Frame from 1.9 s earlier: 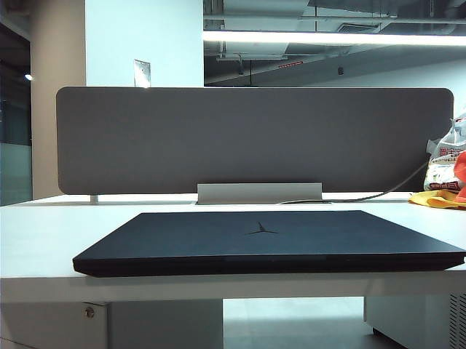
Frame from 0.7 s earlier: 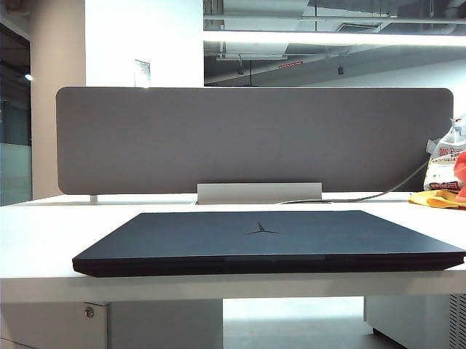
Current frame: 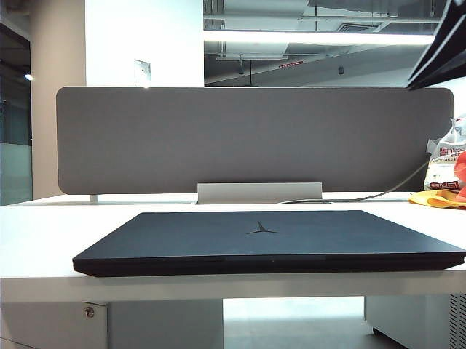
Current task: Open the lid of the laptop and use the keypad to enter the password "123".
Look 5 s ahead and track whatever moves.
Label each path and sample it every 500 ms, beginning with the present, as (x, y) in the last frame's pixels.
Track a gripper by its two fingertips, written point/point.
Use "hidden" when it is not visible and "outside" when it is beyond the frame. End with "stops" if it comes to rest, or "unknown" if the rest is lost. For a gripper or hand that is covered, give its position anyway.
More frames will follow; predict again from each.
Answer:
black laptop: (267, 244) (267, 244) (267, 244) (267, 244) (267, 244) (267, 244) (267, 244) (267, 244) (266, 244) (263, 243) (262, 230)
robot's right gripper: (408, 83)/(409, 84) (336, 124)/(380, 159) (292, 163)/(331, 216) (274, 208)/(304, 265) (256, 227)/(276, 276) (261, 246)/(263, 250) (238, 185)/(242, 202) (255, 243)/(268, 276) (272, 248)/(281, 268) (266, 243)/(268, 247) (261, 192)/(261, 192)

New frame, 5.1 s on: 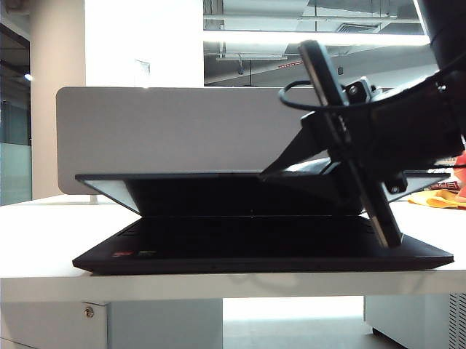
black laptop: (262, 224) (261, 201) (259, 185) (259, 191) (261, 190) (261, 180) (261, 169) (262, 167) (262, 168) (262, 173) (262, 174)
robot's right gripper: (267, 173)/(267, 174) (260, 130)/(260, 130) (257, 102)/(257, 103) (249, 149)/(249, 149) (305, 176)/(305, 176) (321, 141)/(321, 141) (298, 114)/(299, 114) (295, 112)/(295, 112) (290, 100)/(290, 100) (272, 98)/(273, 98) (277, 110)/(277, 110)

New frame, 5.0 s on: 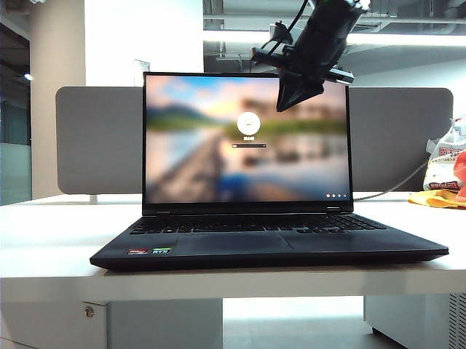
robot's right gripper: (277, 109)/(277, 109) (315, 171)/(315, 171) (341, 198)/(342, 198) (338, 211)/(338, 211) (332, 200)/(332, 200) (352, 222)/(352, 222) (349, 217)/(349, 217) (355, 214)/(356, 214) (362, 225)/(363, 225) (358, 194)/(358, 194) (366, 175)/(366, 175)

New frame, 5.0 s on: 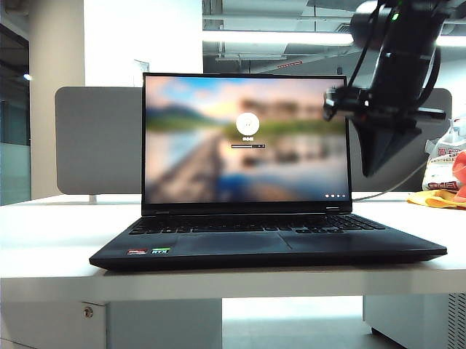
robot's right gripper: (366, 176)/(366, 176) (419, 127)/(419, 127) (442, 113)/(442, 113) (446, 111)/(446, 111) outside outside outside outside outside outside outside

